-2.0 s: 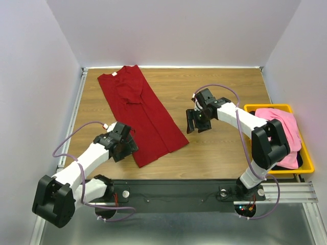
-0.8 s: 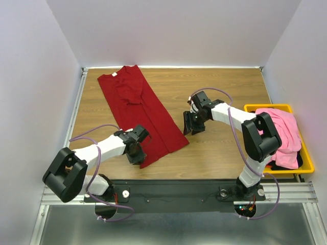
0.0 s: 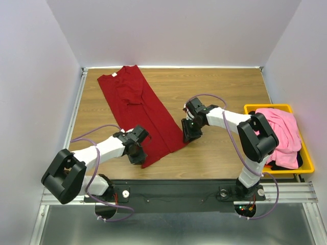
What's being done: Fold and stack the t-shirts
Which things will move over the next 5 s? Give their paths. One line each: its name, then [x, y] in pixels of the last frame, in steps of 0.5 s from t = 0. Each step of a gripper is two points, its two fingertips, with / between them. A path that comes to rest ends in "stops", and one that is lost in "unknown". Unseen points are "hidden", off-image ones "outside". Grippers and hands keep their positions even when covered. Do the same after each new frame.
dark red t-shirt: [142, 115] [142, 115] [140, 110] [136, 103] [135, 102] stops
robot's left gripper: [143, 163]/[143, 163] [144, 164]/[144, 164] [139, 145]/[139, 145] [125, 126]/[125, 126] [118, 121]/[118, 121] [115, 118]/[116, 118] [117, 119]/[117, 119] [117, 119]/[117, 119] [117, 118]/[117, 118] [110, 119]/[120, 112] [120, 114]/[126, 111]
robot's right gripper: [183, 142]/[187, 142] [188, 143]/[188, 143] [180, 115]/[180, 115] [168, 100]/[168, 100] [164, 98]/[164, 98] [162, 97]/[162, 97] [161, 95]/[161, 95] [161, 94]/[161, 94] [161, 96]/[161, 96] [157, 97]/[164, 96] [161, 102]/[166, 101]

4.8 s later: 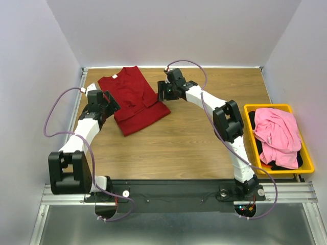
dark red t-shirt: [133, 101] [133, 101] [146, 106] [160, 118] stops
robot's left gripper: [107, 113]/[118, 106] [127, 123]/[129, 122] [134, 133]/[135, 132] [141, 150]/[147, 147] [124, 120]/[140, 117] [119, 115]/[135, 115] [119, 115]/[135, 115] [121, 116]/[137, 115] [143, 122]/[158, 128] [147, 128]/[160, 138] [144, 125]/[156, 133]
robot's right gripper: [158, 100]/[166, 99] [162, 107]/[164, 107] [178, 117]/[179, 118] [192, 133]/[196, 134] [177, 116]/[187, 122] [175, 118]/[184, 126] [171, 108]/[180, 117] [163, 92]/[173, 100] [189, 102]/[201, 108] [204, 110]/[216, 116] [205, 110]/[219, 116]

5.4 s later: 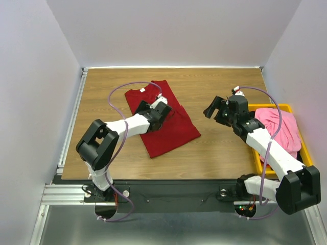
robot's left gripper: [135, 114]/[148, 121] [135, 108]/[151, 109] [149, 145]/[158, 143] [151, 152]/[157, 149] [139, 128]/[146, 124] [136, 128]/[143, 125] [131, 128]/[144, 123] [145, 156]/[156, 152] [147, 159]/[155, 156] [146, 157]/[154, 155] [154, 155]/[154, 155]
robot's right gripper: [206, 111]/[219, 116] [196, 121]/[204, 123] [187, 127]/[187, 127] [190, 136]/[190, 136] [179, 99]/[179, 99] [178, 111]/[178, 111] [184, 101]/[191, 104] [198, 124]/[210, 128] [200, 128]/[212, 132] [199, 129]/[212, 133] [198, 134]/[210, 136]

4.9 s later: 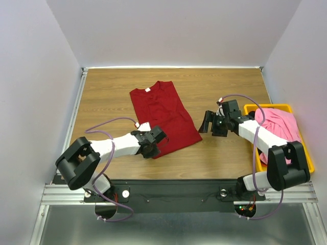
dark red t-shirt: [165, 119] [165, 119] [165, 119] [164, 120] [166, 123] [170, 122] [169, 115] [167, 110] [166, 108] stops
robot's left gripper: [153, 155]/[154, 155] [155, 155]/[155, 155] [154, 155]/[155, 155] [154, 156]/[155, 156] [153, 158]/[153, 158] [154, 155]/[155, 155] [149, 130]/[149, 129] [143, 115]/[143, 115] [140, 108]/[140, 108] [139, 105]/[140, 105] [141, 104]/[141, 104]
robot's right gripper: [199, 132]/[211, 134] [197, 137]/[207, 139] [198, 137]/[203, 138] [198, 139]/[201, 139] [200, 138]/[200, 138] [206, 143]/[206, 143] [201, 118]/[201, 118] [196, 101]/[196, 101] [192, 93]/[192, 93] [188, 89]/[188, 89] [189, 95]/[189, 95]

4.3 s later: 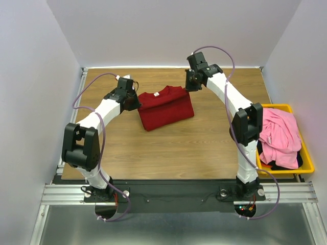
robot's left gripper: [139, 106]/[139, 106] [141, 105]/[141, 105] [141, 106]/[141, 106] [139, 99]/[140, 99] [140, 103]/[140, 103] [134, 103]/[141, 100] [128, 100]/[139, 96] [130, 114]/[140, 111] [133, 112]/[144, 109] [142, 94]/[147, 93] [135, 96]/[140, 94]
robot's right gripper: [189, 90]/[189, 90] [189, 93]/[189, 93] [188, 96]/[188, 96] [188, 89]/[188, 89] [187, 93]/[187, 93] [182, 92]/[191, 93] [183, 87]/[188, 87] [178, 98]/[180, 98] [172, 84]/[177, 84] [186, 85]/[192, 85] [174, 83]/[179, 84]

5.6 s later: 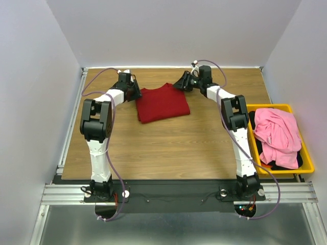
dark red t-shirt: [162, 103] [162, 103] [163, 104] [162, 104] [162, 104] [164, 104] [138, 102] [112, 98] [100, 96] stops
robot's left gripper: [136, 98]/[142, 96] [141, 102]/[147, 100] [148, 120]/[150, 120] [132, 119]/[143, 114] [133, 114]/[142, 111] [141, 113]/[143, 112] [116, 103]/[116, 103] [85, 101]/[85, 101] [76, 97]/[76, 97] [71, 98]/[80, 97] [72, 79]/[88, 72]
robot's right gripper: [174, 86]/[177, 88] [179, 88]/[181, 90] [184, 113]/[184, 113] [190, 104]/[197, 107] [208, 107]/[221, 110] [212, 116]/[226, 118] [214, 116]/[229, 117] [215, 111]/[230, 112] [212, 110]/[227, 112] [213, 110]/[228, 112] [236, 101]/[256, 106]

